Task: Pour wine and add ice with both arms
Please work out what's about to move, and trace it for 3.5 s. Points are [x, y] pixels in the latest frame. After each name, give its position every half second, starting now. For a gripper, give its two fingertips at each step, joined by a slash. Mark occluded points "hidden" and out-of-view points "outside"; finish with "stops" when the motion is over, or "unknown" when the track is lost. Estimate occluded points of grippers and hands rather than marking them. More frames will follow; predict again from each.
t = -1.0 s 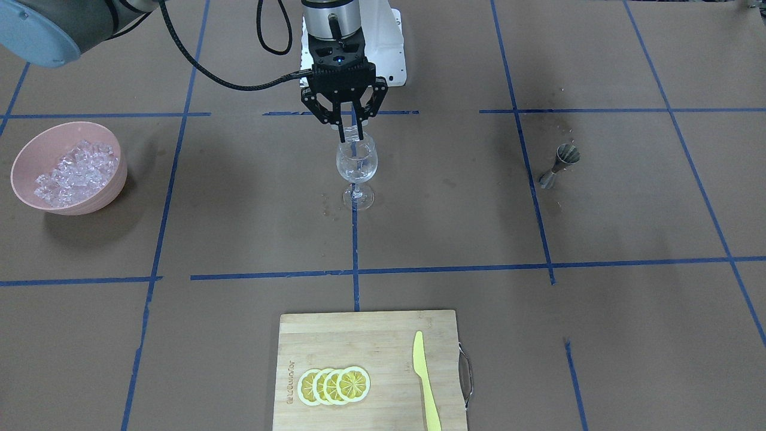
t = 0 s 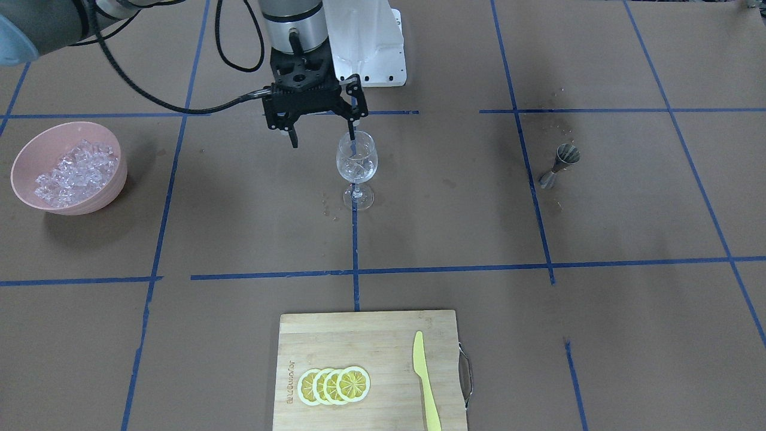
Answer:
robot's right gripper: [356, 131]/[304, 140] [212, 180]/[153, 195] [24, 196]/outside outside outside outside outside outside

